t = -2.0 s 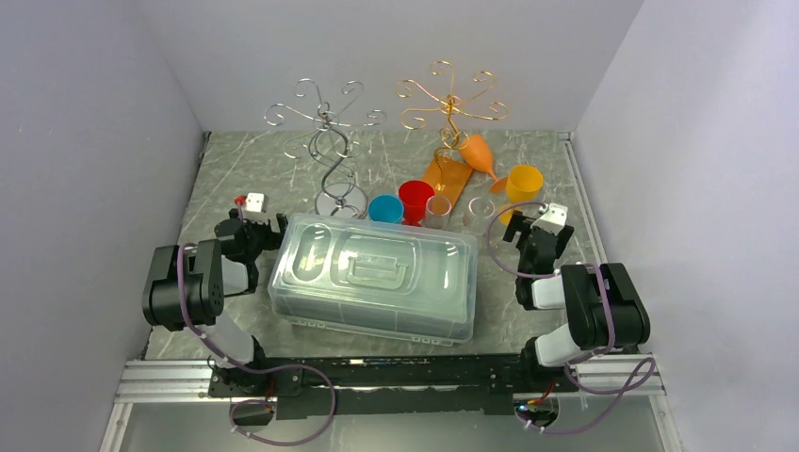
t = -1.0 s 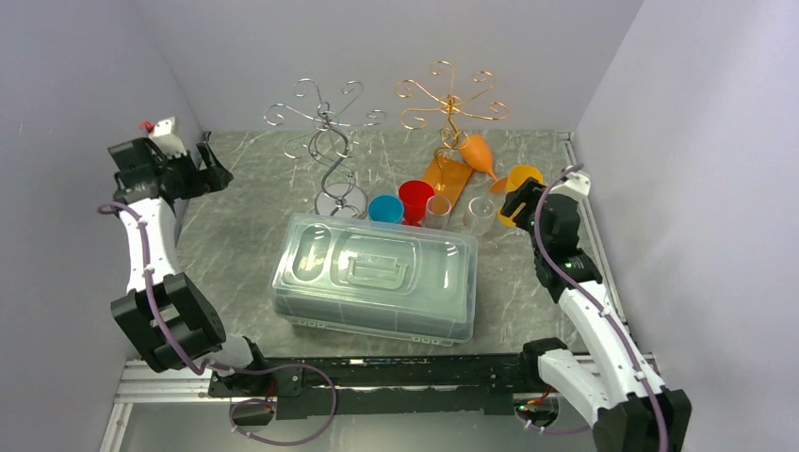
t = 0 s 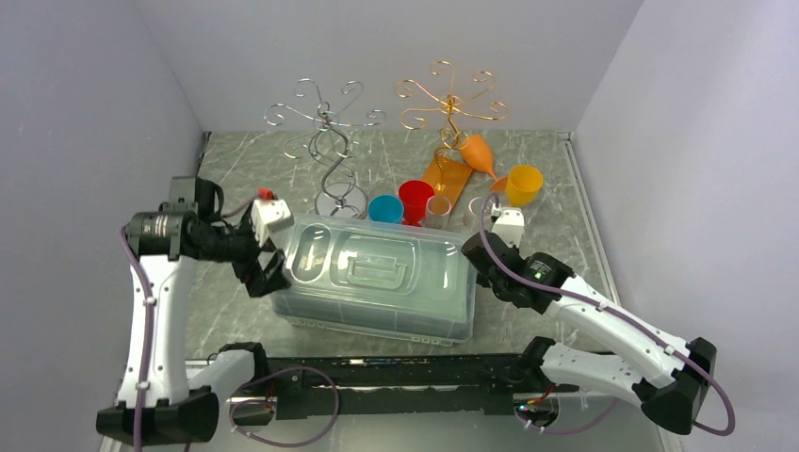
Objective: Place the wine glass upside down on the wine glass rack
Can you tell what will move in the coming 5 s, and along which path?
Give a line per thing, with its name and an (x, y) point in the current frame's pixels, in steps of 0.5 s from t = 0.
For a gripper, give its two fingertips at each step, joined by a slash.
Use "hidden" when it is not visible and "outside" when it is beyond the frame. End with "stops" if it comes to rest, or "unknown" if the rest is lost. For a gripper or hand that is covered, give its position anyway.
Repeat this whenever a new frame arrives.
translucent plastic storage box: (375, 277) (350, 275) (325, 273) (307, 257) (290, 238) (280, 226) (280, 226) (280, 226) (272, 231) (270, 231) (255, 236)
robot's left gripper: (276, 249)/(291, 283) (264, 275)/(267, 286) (247, 290)/(247, 290) (239, 312)/(239, 312) (210, 274)/(210, 274) (199, 269)/(199, 269) (197, 276)/(197, 276) (187, 265)/(187, 265) (175, 234)/(175, 234) (192, 271)/(192, 271) (176, 221)/(176, 221)
robot's right gripper: (486, 267)/(490, 267) (468, 282)/(468, 282) (435, 276)/(435, 276) (413, 269)/(413, 269) (374, 267)/(374, 267) (388, 199)/(388, 199) (375, 197)/(375, 197) (350, 208)/(350, 208) (341, 214)/(341, 213) (355, 212)/(356, 212) (325, 252)/(325, 252)

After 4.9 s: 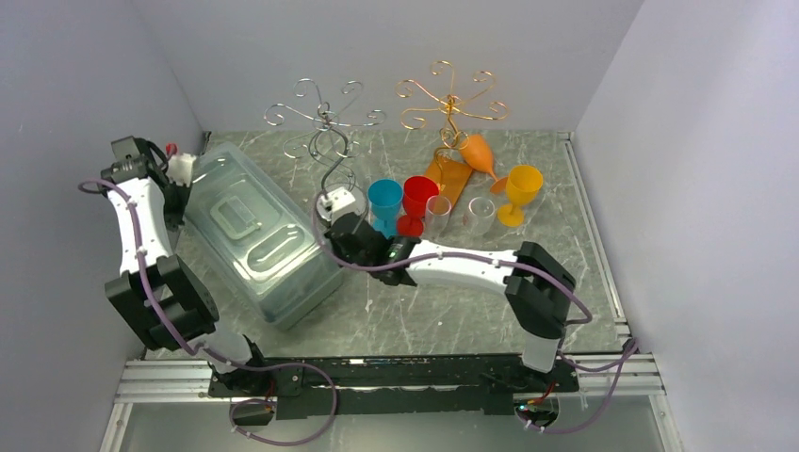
translucent plastic storage box: (260, 235) (218, 245) (210, 246) (203, 247) (190, 246) (181, 239) (173, 233) stops
blue goblet: (385, 209) (385, 209) (385, 209) (385, 209) (385, 209) (385, 209) (385, 209) (385, 209) (385, 209) (388, 212) (397, 221)
red goblet: (416, 206) (416, 206) (416, 206) (416, 206) (416, 206) (416, 206) (416, 206) (416, 206) (416, 206) (419, 205) (432, 202)
robot's left gripper: (178, 229)/(178, 229) (163, 199)/(166, 199) (210, 191)/(227, 197) (264, 284)/(270, 289) (240, 302)/(248, 310) (244, 264)/(255, 271) (243, 235)/(261, 244) (271, 217)/(294, 225) (260, 195)/(287, 206) (260, 189)/(288, 199) (257, 188)/(285, 198)
robot's right gripper: (334, 244)/(334, 244) (268, 259)/(268, 259) (312, 264)/(312, 264) (351, 259)/(351, 259) (359, 267)/(359, 267) (363, 268)/(363, 268) (374, 259)/(374, 259) (394, 209)/(412, 204) (375, 202)/(396, 195) (367, 211)/(382, 204) (377, 209)/(377, 209)

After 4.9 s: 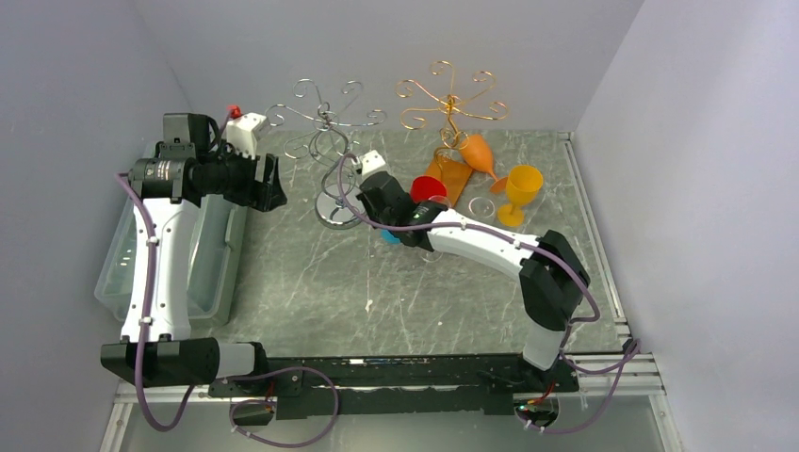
blue goblet: (393, 216) (406, 237) (412, 249) (416, 258) stops
red goblet: (424, 204) (454, 198) (466, 198) (474, 200) stops
robot's left gripper: (258, 189)/(286, 200) (256, 185)/(285, 195) (255, 185)/(284, 195) (252, 185)/(281, 195) (248, 182)/(278, 193) (243, 166)/(274, 178) (252, 166)/(282, 176) (249, 165)/(280, 176) (247, 165)/(278, 177) (245, 168)/(277, 181) (246, 174)/(277, 188)
robot's right gripper: (375, 206)/(375, 206) (388, 223)/(388, 223) (395, 258)/(410, 247) (364, 213)/(383, 202) (369, 204)/(386, 196) (363, 195)/(384, 185) (362, 188)/(382, 180) (368, 194)/(381, 189) (384, 206)/(387, 206) (381, 223)/(394, 217) (369, 207)/(391, 197)

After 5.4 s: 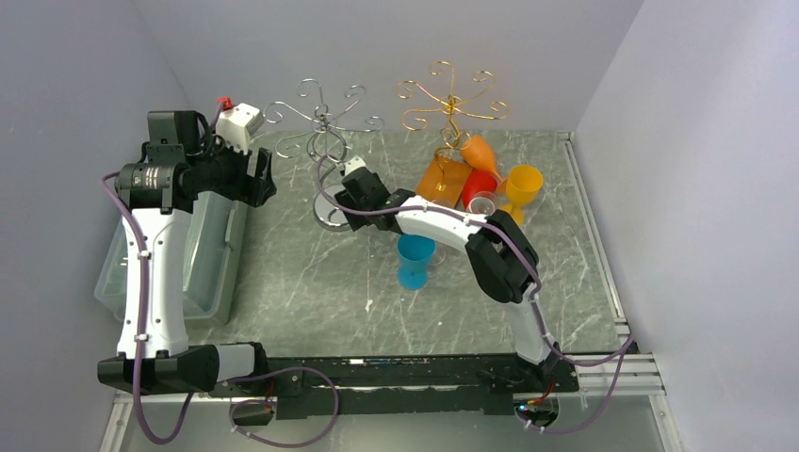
clear wine glass: hidden hidden hidden hidden hidden hidden hidden (332, 251) (319, 247) (309, 242) (296, 233)
robot's left gripper: (245, 175)/(276, 190) (244, 175)/(275, 190) (242, 178)/(274, 193) (241, 178)/(273, 193) (239, 175)/(271, 190) (237, 175)/(269, 191) (248, 196)/(278, 214) (276, 226)/(301, 243) (288, 230)/(301, 244) (293, 237)/(293, 238) (272, 212)/(272, 212)
robot's right gripper: (355, 217)/(376, 206) (354, 240)/(372, 228) (343, 255)/(363, 242) (368, 259)/(381, 249) (369, 250)/(376, 244) (384, 241)/(385, 241) (355, 250)/(355, 250) (352, 239)/(353, 239) (338, 237)/(339, 237) (334, 236)/(335, 235) (321, 252)/(349, 228)

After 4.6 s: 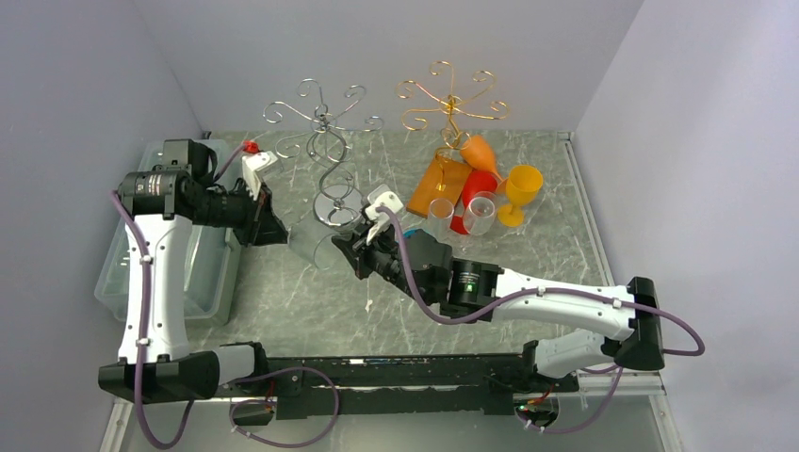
clear wine glass: (307, 241) (292, 230) (277, 219) (292, 220) (321, 205) (350, 190) (353, 182) (354, 179) (354, 176) (348, 172) (340, 167)
robot's left gripper: (291, 237)/(291, 237) (267, 201)/(268, 202) (265, 197)/(265, 198) (271, 203)/(271, 203) (268, 184)/(281, 216) (257, 170)/(277, 205) (264, 168)/(281, 195) (272, 170)/(284, 193) (277, 159)/(289, 182) (283, 162)/(290, 179) (290, 169)/(294, 178)
robot's right gripper: (333, 236)/(334, 235) (331, 251)/(364, 224) (294, 241)/(322, 210) (278, 252)/(300, 220) (298, 256)/(315, 232) (357, 212)/(379, 195) (360, 198)/(383, 184) (360, 194)/(382, 180) (367, 191)/(390, 177) (353, 177)/(376, 162) (345, 182)/(366, 167)

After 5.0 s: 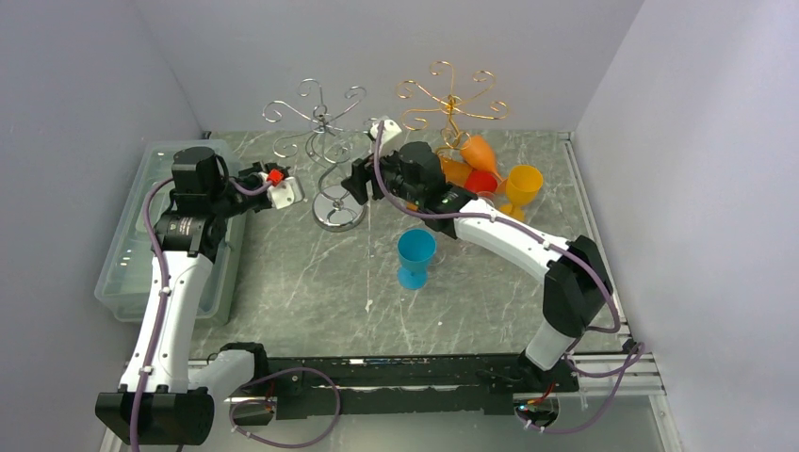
robot's left gripper: (290, 169)/(294, 178) (290, 172)/(292, 177) (287, 168)/(288, 171) (284, 166)/(287, 173) (281, 160)/(289, 179) (284, 157)/(287, 165) (285, 155)/(287, 160) (284, 153)/(290, 168) (283, 154)/(292, 174) (288, 151)/(298, 174) (300, 156)/(309, 177)
robot's right gripper: (344, 181)/(365, 166) (332, 182)/(352, 167) (332, 193)/(350, 174) (335, 196)/(352, 175) (326, 190)/(343, 168) (329, 193)/(346, 170) (333, 191)/(351, 170) (332, 191)/(350, 172) (334, 196)/(357, 170) (351, 153)/(376, 131) (350, 95)/(367, 87)

